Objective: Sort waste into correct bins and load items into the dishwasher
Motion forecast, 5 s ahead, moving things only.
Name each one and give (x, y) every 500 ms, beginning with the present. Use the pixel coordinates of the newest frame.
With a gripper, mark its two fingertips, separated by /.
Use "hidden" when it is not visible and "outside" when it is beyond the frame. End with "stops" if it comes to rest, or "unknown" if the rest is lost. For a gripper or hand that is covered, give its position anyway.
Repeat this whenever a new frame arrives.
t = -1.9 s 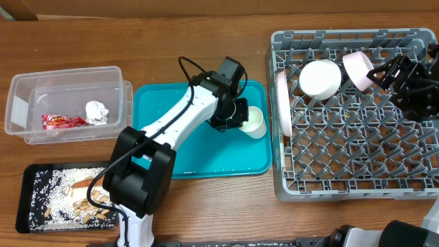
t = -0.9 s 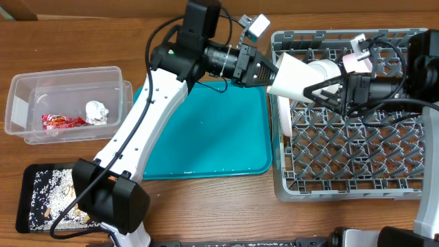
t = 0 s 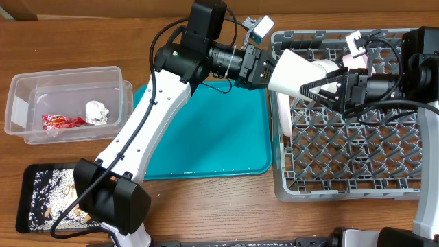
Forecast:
white cup: (296, 75) (297, 76) (327, 88) (349, 116) (349, 126) (343, 130) (337, 135) stops
robot's left gripper: (287, 81)/(291, 78) (266, 65)/(274, 59) (228, 68)/(238, 59) (191, 92)/(209, 85) (182, 93)/(204, 86) (172, 92)/(203, 83) (126, 93)/(168, 84) stops
robot's right gripper: (303, 92)/(306, 86) (303, 93)/(308, 87) (325, 98)/(344, 101) (349, 118)/(371, 127) (336, 135)/(357, 144) (334, 116)/(370, 131) (338, 81)/(372, 97) (337, 81)/(371, 96) (350, 79)/(388, 95) (401, 129)/outside (347, 138)/(387, 130)

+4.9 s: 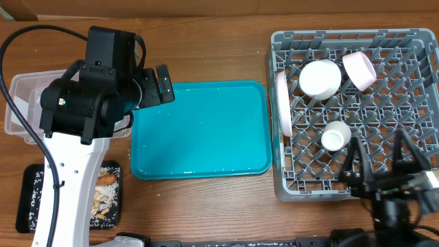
robot's left gripper: (124, 92)/(166, 83) (124, 92)/(166, 83) (124, 92)/(166, 83) (124, 92)/(166, 83) (124, 92)/(166, 83) (124, 92)/(166, 83) (92, 106)/(140, 95) (77, 186)/(120, 171) (109, 137)/(145, 136) (127, 144)/(159, 143) (125, 144)/(162, 146)
robot's right gripper: (353, 137)/(395, 130) (324, 134)/(356, 131) (315, 139)/(347, 138) (311, 142)/(345, 139) (306, 145)/(341, 138) stops

